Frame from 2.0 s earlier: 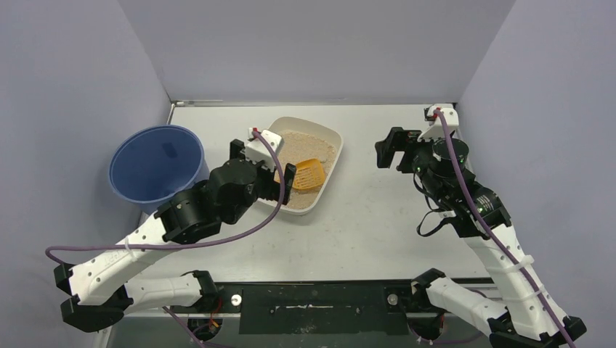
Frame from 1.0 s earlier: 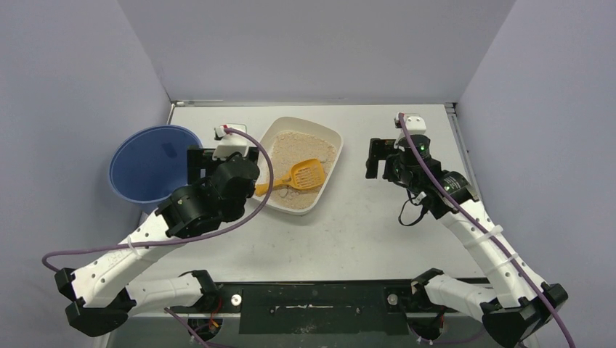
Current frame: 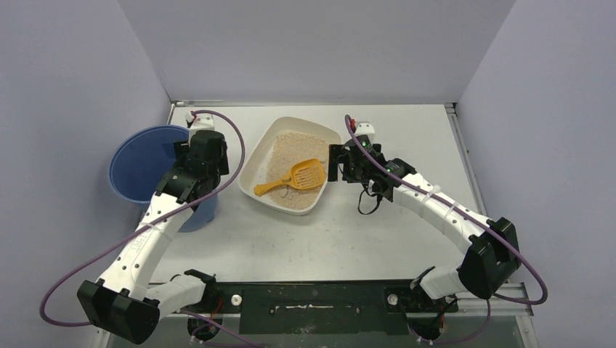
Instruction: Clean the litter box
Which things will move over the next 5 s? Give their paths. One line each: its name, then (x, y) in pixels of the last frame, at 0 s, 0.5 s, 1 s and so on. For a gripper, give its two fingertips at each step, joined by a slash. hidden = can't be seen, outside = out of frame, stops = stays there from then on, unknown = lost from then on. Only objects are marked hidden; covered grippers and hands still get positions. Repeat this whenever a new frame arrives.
blue bucket: (161, 176) (163, 183) (163, 185) (168, 184) (181, 180) (217, 174) (242, 174) (246, 174) (246, 174) (246, 174) (253, 169)
white litter tray: (291, 165) (291, 165) (291, 165) (291, 166) (299, 172) (331, 190) (347, 192) (362, 185) stops
yellow slotted scoop: (297, 177) (297, 177) (297, 177) (298, 177) (307, 183) (341, 199) (357, 201) (372, 194) stops
robot's left gripper: (190, 164)/(213, 161) (205, 162)/(210, 162) (206, 163)/(209, 163) (209, 163)/(212, 163) (218, 163)/(220, 163) (258, 167)/(260, 167) (287, 173)/(290, 173) (291, 174)/(293, 175) (289, 173)/(296, 176) (290, 173)/(292, 174) (295, 166)/(297, 168)
robot's right gripper: (331, 172)/(360, 171) (320, 177)/(345, 178) (315, 184)/(333, 186) (318, 189)/(325, 189) (327, 190)/(332, 191) (366, 200)/(370, 199) (388, 199)/(391, 199) (404, 191)/(408, 191) (403, 178)/(423, 179) (393, 161)/(421, 166) (373, 175)/(400, 178)

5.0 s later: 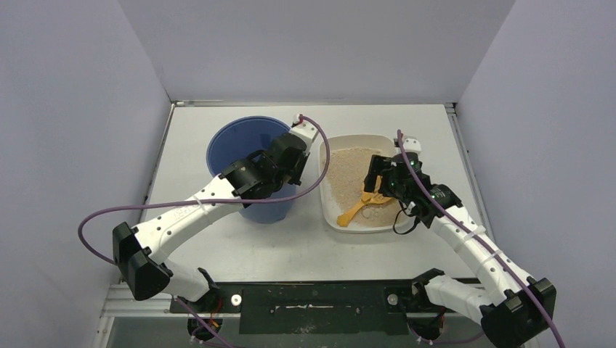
yellow slotted scoop: (374, 192) (374, 192) (374, 192) (375, 192) (377, 189) (375, 173) (360, 159) (320, 187) (308, 209) (306, 213) (305, 216)
robot's left gripper: (296, 165)/(298, 166) (292, 161)/(303, 166) (268, 156)/(298, 168) (253, 160)/(285, 173) (250, 161)/(282, 173) (243, 159)/(276, 169) (241, 149)/(276, 159) (252, 159)/(283, 174) (269, 189)/(291, 203) (281, 206)/(291, 212) (288, 210)/(289, 210)
robot's right gripper: (367, 181)/(394, 184) (355, 194)/(381, 202) (352, 195)/(373, 205) (357, 200)/(369, 206) (361, 200)/(367, 203) (365, 187)/(372, 189) (357, 178)/(364, 177) (332, 207)/(337, 200) (330, 221)/(331, 212) stops

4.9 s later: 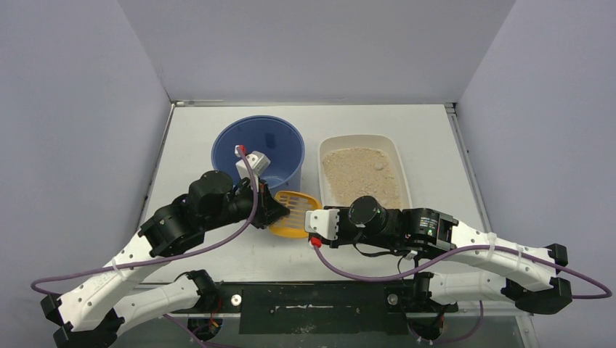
yellow slotted scoop: (305, 216) (304, 217) (306, 211) (305, 189) (303, 178) (305, 179) (308, 184) stops
robot's left gripper: (288, 210)/(289, 210) (285, 208)/(285, 209) (284, 202)/(285, 203) (280, 172)/(281, 173) (281, 172)/(281, 172) (284, 173)/(284, 173) (289, 177)/(289, 177) stops
robot's right gripper: (327, 224)/(328, 215) (331, 229)/(339, 198) (331, 211)/(357, 179) (326, 173)/(351, 153) (345, 169)/(354, 153) (349, 193)/(352, 172) (338, 203)/(340, 187) (342, 204)/(344, 191) (344, 205)/(347, 193) (345, 200)/(347, 192) (346, 198)/(347, 191)

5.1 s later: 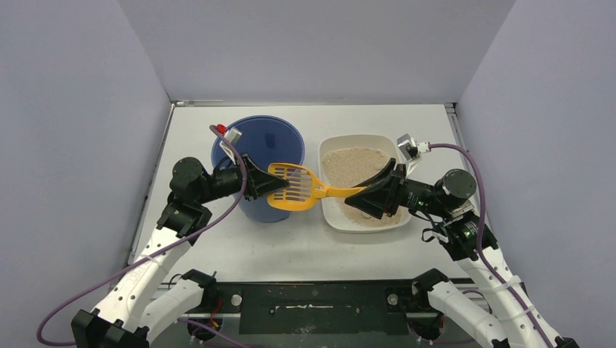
yellow slotted scoop: (307, 188) (308, 190) (318, 183) (348, 166) (382, 174) (398, 191) (398, 199) (396, 207) (390, 206) (383, 204) (375, 197)
robot's left gripper: (289, 181)/(289, 182) (291, 183)/(291, 183) (288, 180)/(293, 185) (283, 168)/(296, 175) (308, 176)/(327, 186) (311, 182)/(333, 195) (298, 187)/(319, 201) (291, 193)/(311, 209) stops
robot's right gripper: (346, 198)/(347, 191) (346, 196)/(347, 191) (347, 195)/(349, 192) (370, 181)/(373, 178) (394, 183)/(400, 183) (406, 192)/(412, 194) (405, 192)/(410, 195) (398, 199)/(403, 203) (396, 198)/(400, 202) (395, 209)/(399, 213) (386, 207)/(389, 211)

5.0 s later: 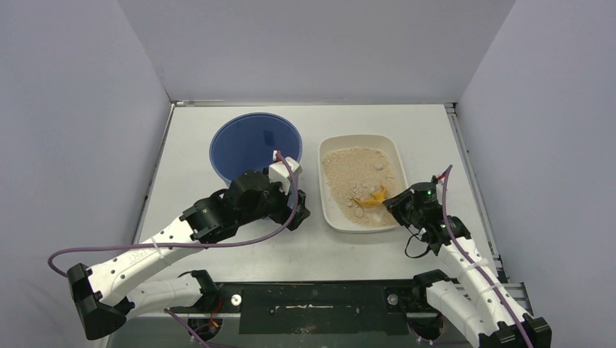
yellow slotted scoop: (375, 198) (366, 187) (363, 184) (363, 180) (371, 163) (374, 154) (371, 158) (369, 161) (374, 160) (374, 160) (369, 162)
robot's right gripper: (385, 205)/(388, 209) (375, 195)/(377, 198) (373, 194)/(375, 196) (376, 191)/(377, 194) (385, 178)/(385, 180) (390, 175)/(389, 176) (391, 179)/(390, 181) stops

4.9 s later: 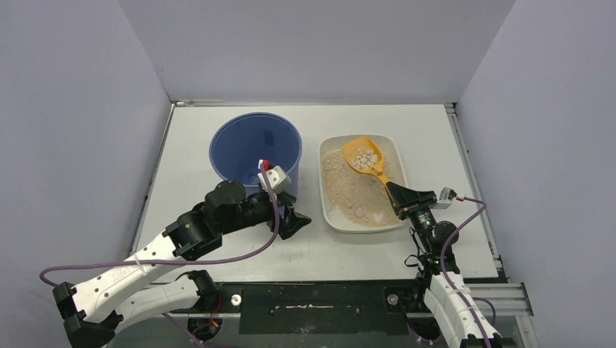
yellow slotted scoop: (370, 162) (369, 161) (365, 156) (344, 134) (310, 123) (295, 127) (282, 134) (276, 137) (276, 141) (273, 145) (275, 139)
robot's left gripper: (297, 200)/(310, 218) (296, 199)/(311, 219) (287, 179)/(308, 203) (242, 167)/(273, 182) (208, 162)/(242, 168) stops
robot's right gripper: (389, 183)/(388, 185) (388, 186)/(387, 188) (389, 173)/(388, 175) (368, 145)/(368, 147) (336, 134)/(337, 135) (320, 129)/(323, 128) (303, 137)/(306, 133) (289, 152)/(292, 146) stops

